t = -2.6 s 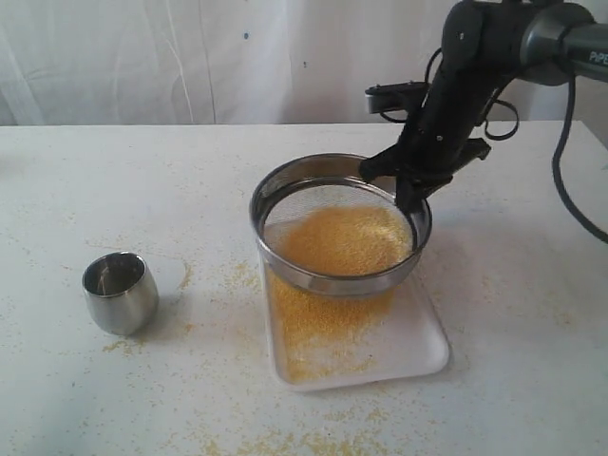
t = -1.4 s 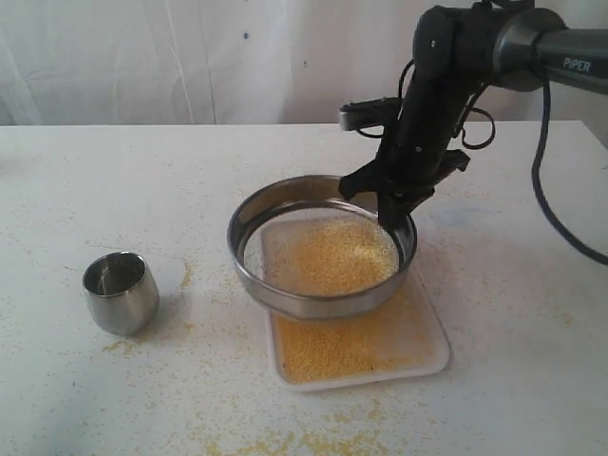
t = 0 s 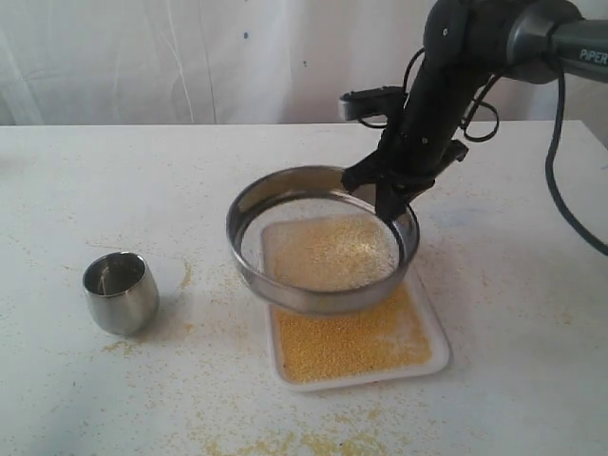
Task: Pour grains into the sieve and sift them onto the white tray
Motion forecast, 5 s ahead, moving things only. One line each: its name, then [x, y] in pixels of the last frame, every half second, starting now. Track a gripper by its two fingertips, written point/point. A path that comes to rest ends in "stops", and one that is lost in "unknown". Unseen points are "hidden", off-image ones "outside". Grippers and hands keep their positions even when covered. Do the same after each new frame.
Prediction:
round metal sieve: [323, 240] [334, 246] [345, 251] [353, 241] [358, 242] [368, 245] [364, 249] [352, 253] [347, 254] [354, 236] [336, 241]
robot's right gripper: [385, 216]/[387, 215] [392, 219]/[394, 218] [398, 218]/[401, 217] [410, 217]/[412, 216] [408, 211]/[411, 210] [394, 215]/[397, 214] [413, 215]/[416, 214] [415, 217]/[418, 216] [393, 206]/[396, 205] [402, 215]/[404, 214] [405, 203]/[408, 202]

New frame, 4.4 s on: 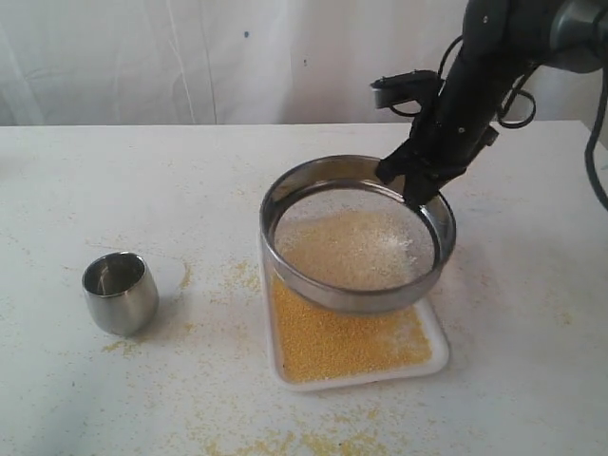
round metal sieve: [357, 235] [339, 240] [330, 243] [338, 248] [351, 253] [363, 257] [351, 266] [343, 261] [343, 272] [339, 278] [336, 284]
robot's right gripper: [404, 208]/[407, 207] [403, 213]/[406, 212] [381, 213]/[383, 211] [412, 200]/[415, 199] [403, 207]/[406, 206] [417, 220]/[420, 218] [405, 233]/[407, 231] [396, 229]/[399, 227] [395, 240]/[398, 239] [394, 242]/[397, 241] [383, 244]/[400, 238]

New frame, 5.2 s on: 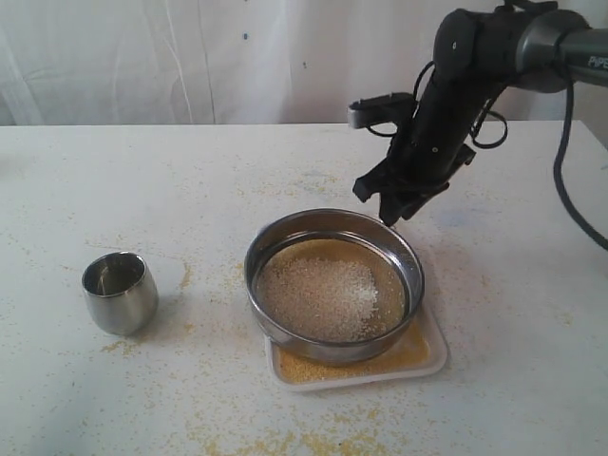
robot's right gripper: [383, 224]/[400, 218] [402, 172]/[411, 169] [463, 213]/[463, 213] [553, 223]/[553, 223] outside outside stops

